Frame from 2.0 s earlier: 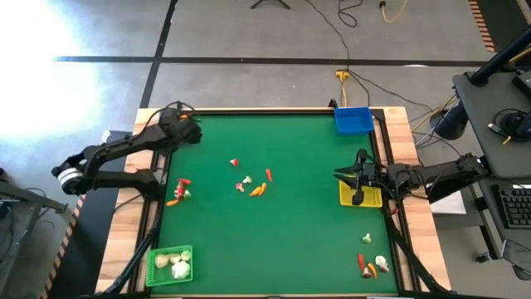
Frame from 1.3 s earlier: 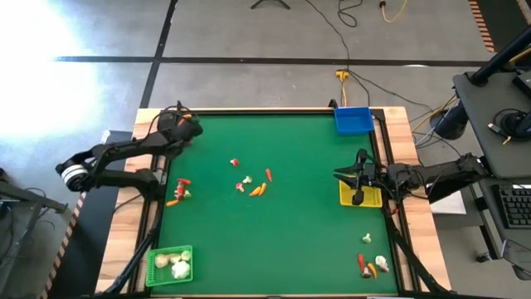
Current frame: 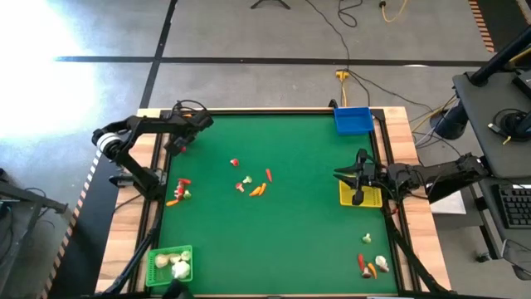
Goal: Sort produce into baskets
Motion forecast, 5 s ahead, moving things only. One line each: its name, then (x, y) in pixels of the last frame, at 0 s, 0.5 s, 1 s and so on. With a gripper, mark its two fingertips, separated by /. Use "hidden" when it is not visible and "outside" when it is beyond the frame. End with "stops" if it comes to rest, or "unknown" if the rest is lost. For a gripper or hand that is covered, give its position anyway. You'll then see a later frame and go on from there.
red-capped mushroom: hidden hidden hidden hidden (187, 140) (187, 140) (193, 143) (200, 146) (207, 149) stops
robot's left gripper: (181, 140)/(187, 133) (179, 140)/(183, 132) (181, 142)/(185, 134) (177, 129)/(184, 123) (182, 118)/(188, 119) (184, 123)/(184, 123) (175, 127)/(175, 127) (184, 134)/(184, 134) (212, 141)/(213, 142) (231, 138)/(236, 145) (236, 144)/(241, 153)

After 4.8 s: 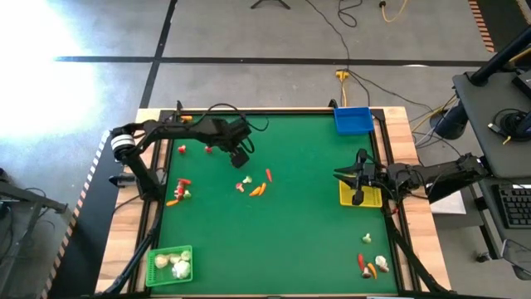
white garlic bulb: hidden hidden hidden hidden (241, 154) (246, 163) (182, 231) (144, 272) hidden (161, 274) (161, 274)
robot's left gripper: (233, 143)/(239, 152) (238, 149)/(244, 158) (235, 151)/(242, 159) (236, 153)/(243, 160) (239, 153)/(243, 157) (246, 162)/(249, 167) (192, 255)/(193, 260) (173, 263)/(176, 269) (163, 254)/(170, 264) (207, 210)/(212, 223) (280, 203)/(277, 218)

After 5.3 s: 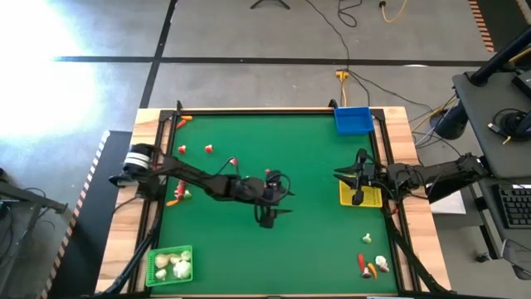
robot's left gripper: (295, 197)/(293, 211) (287, 200)/(282, 215) (259, 196)/(254, 211) (264, 199)/(259, 215) (267, 199)/(262, 214) (268, 201)/(262, 216) (267, 206)/(261, 220) (264, 214)/(257, 228) (256, 206)/(249, 221) (255, 196)/(253, 211) (245, 210)/(244, 225)
robot's right gripper: (333, 176)/(333, 173) (334, 168)/(335, 165) (340, 167)/(339, 165) (316, 222)/(316, 222) (362, 258)/(369, 250) (372, 264)/(380, 256) (378, 267)/(387, 260) (383, 272)/(391, 264) (383, 269)/(387, 265) (368, 247)/(371, 243) (304, 226)/(305, 221)

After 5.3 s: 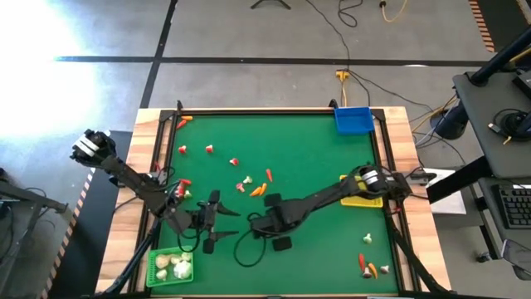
white garlic bulb: hidden hidden (249, 225) (251, 226) (252, 227) (252, 229) (251, 231) (202, 260) hidden hidden hidden
robot's left gripper: (240, 217)/(238, 232) (236, 212)/(237, 226) (245, 217)/(247, 230) (252, 227)/(254, 241) (253, 221)/(256, 233) (257, 223)/(261, 235) (256, 232)/(257, 235) (204, 262)/(205, 266) (163, 276)/(163, 281) (168, 267)/(168, 272) (171, 263)/(171, 274)
robot's right gripper: (272, 224)/(271, 220) (250, 228)/(249, 224) (252, 232)/(250, 221) (269, 239)/(266, 226) (271, 240)/(268, 227) (271, 239)/(269, 227) (271, 239)/(270, 226) (273, 238)/(271, 225) (270, 231)/(269, 219) stops

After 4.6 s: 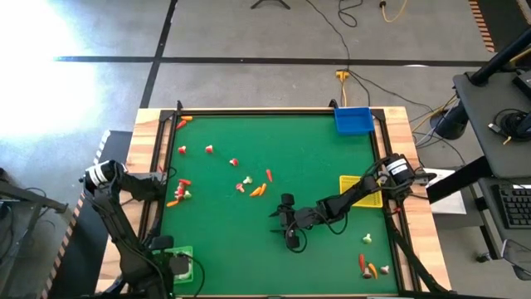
orange carrot: (262, 189) (262, 189) (262, 189) (262, 189) (262, 189) (259, 189) (264, 192) hidden hidden (362, 199) (362, 198)
robot's left gripper: (169, 267)/(169, 273) (169, 261)/(170, 273) (223, 218)/(223, 228) (236, 192)/(236, 199) (242, 181)/(242, 185) (247, 166)/(248, 171) (249, 165)/(251, 170) (250, 165)/(252, 169) (251, 165)/(253, 169) (252, 163)/(254, 167) (246, 157)/(248, 161)
robot's right gripper: (270, 230)/(269, 217) (274, 228)/(273, 215) (277, 217)/(278, 204) (273, 206)/(276, 194) (262, 192)/(262, 182) (263, 190)/(263, 183) (264, 187)/(264, 187) (330, 188)/(330, 188) (357, 195)/(358, 193) (341, 188)/(346, 183) (267, 195)/(268, 187)

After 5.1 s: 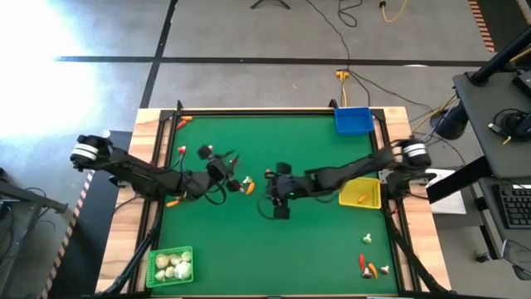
orange carrot: (250, 189) (250, 189) hidden hidden (259, 192) hidden hidden hidden hidden (361, 195) (361, 195)
robot's left gripper: (236, 152)/(239, 155) (231, 152)/(234, 156) (231, 152)/(234, 156) (231, 153)/(234, 157) (232, 155)/(235, 159) (235, 164)/(238, 168) (239, 169)/(242, 173) (247, 166)/(249, 171) (254, 162)/(256, 166) (253, 156)/(255, 160) (252, 156)/(255, 160)
robot's right gripper: (265, 194)/(266, 186) (250, 192)/(250, 183) (252, 194)/(252, 186) (267, 196)/(267, 190) (273, 192)/(273, 191) (332, 184)/(333, 183) (360, 197)/(361, 196) (339, 191)/(344, 185) (278, 191)/(282, 184) (266, 178)/(271, 172) (266, 177)/(268, 174)

